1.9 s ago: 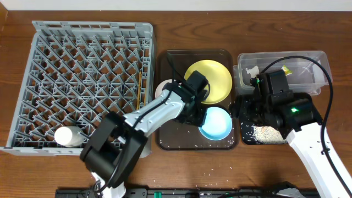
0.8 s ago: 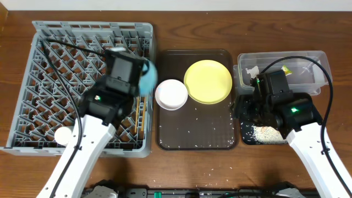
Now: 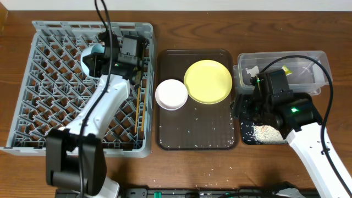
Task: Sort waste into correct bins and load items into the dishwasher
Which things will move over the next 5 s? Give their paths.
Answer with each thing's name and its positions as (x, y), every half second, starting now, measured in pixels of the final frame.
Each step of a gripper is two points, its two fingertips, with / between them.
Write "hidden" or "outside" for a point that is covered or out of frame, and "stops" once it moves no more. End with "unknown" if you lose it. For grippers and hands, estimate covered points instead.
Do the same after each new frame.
light blue bowl: (93, 61) (101, 65) (111, 68) (120, 74) (123, 78) stops
pinkish white bowl: (171, 95) (171, 95) (171, 95) (171, 95) (171, 95) (171, 95) hidden (176, 103) (183, 111) stops
robot's left gripper: (84, 60)/(85, 60) (92, 61)/(92, 61) (97, 65)/(103, 66) (101, 77)/(114, 79) (129, 86)/(148, 87) (172, 90)/(174, 90) (184, 108)/(184, 108) (178, 99)/(179, 99) (194, 117)/(195, 117) (167, 102)/(177, 105) (162, 108)/(171, 110)

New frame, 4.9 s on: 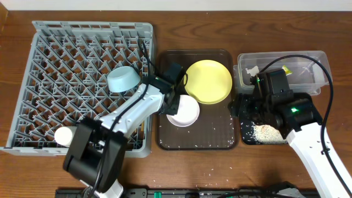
pinkish white bowl: (183, 111) (186, 111) (186, 111) (186, 111) (184, 108) (175, 100) (118, 82) (70, 74) (68, 79) (77, 83) (84, 90)
robot's left gripper: (160, 106)/(169, 108) (171, 109)/(172, 109) (158, 93)/(159, 93) (151, 96)/(165, 97) (170, 110)/(173, 110) (165, 104)/(166, 104) (92, 74)/(93, 74) (55, 80)/(55, 79) (57, 82)/(57, 82) (69, 81)/(73, 81) (68, 94)/(85, 91)

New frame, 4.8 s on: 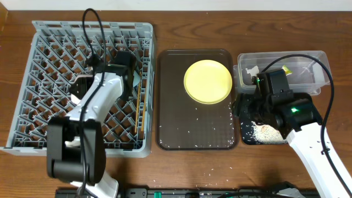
pinkish white bowl: (84, 90) hidden hidden (91, 97) stops
yellow plate: (208, 82) (208, 82) (208, 82) (208, 82) (208, 82) (193, 83) (178, 83) (162, 84) (146, 89) (129, 95) (122, 100)
robot's left gripper: (71, 91)/(83, 91) (72, 96)/(94, 88) (113, 98)/(132, 93) (158, 86)/(175, 86) (175, 84)/(190, 84) (183, 84)/(189, 84) (183, 85)/(184, 85) (132, 78)/(134, 78) (92, 78)/(93, 78) (98, 84)/(99, 84) (92, 83)/(111, 86)
robot's right gripper: (232, 105)/(249, 110) (233, 107)/(250, 112) (228, 100)/(245, 102) (223, 108)/(237, 110) (230, 110)/(249, 111) (230, 111)/(248, 113) (231, 112)/(248, 114) (232, 111)/(250, 113) stops

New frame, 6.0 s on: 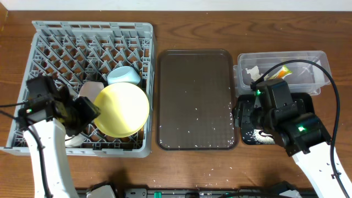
yellow plate: (121, 109) (122, 107) (119, 104) (120, 106) (112, 105) (116, 103) (126, 102) (132, 113) (131, 115) stops
robot's left gripper: (89, 121)/(100, 111) (98, 123)/(104, 116) (102, 122)/(103, 121) (97, 119)/(98, 118) (84, 117)/(85, 117) (92, 114)/(93, 113) (110, 109)/(111, 109) (115, 115)/(136, 113) (117, 116)/(142, 116) (116, 115)/(145, 116) (116, 115)/(145, 116)
robot's right gripper: (234, 111)/(253, 113) (233, 111)/(252, 113) (233, 111)/(252, 113) (233, 111)/(252, 113) (233, 111)/(253, 113) (233, 110)/(252, 112) (233, 108)/(252, 110) (233, 108)/(251, 110) (232, 116)/(261, 113) (237, 129)/(265, 125) (253, 104)/(286, 98)

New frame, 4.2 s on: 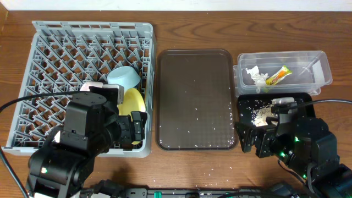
yellow plate: (131, 115) (131, 115) (131, 115) (131, 115) (131, 115) (131, 115) (131, 115) (132, 112) (133, 104) (135, 96) (135, 96)
robot's left gripper: (116, 116)/(144, 116) (116, 115)/(145, 116) (116, 116)/(145, 116) (116, 116)/(145, 116) (116, 116)/(146, 116) (116, 115)/(145, 116) (87, 102)/(115, 95) (85, 111)/(111, 106) (94, 116)/(118, 110) stops
robot's right gripper: (236, 124)/(265, 120) (238, 131)/(266, 128) (260, 106)/(293, 101) (259, 111)/(290, 108) (254, 114)/(284, 112) stops

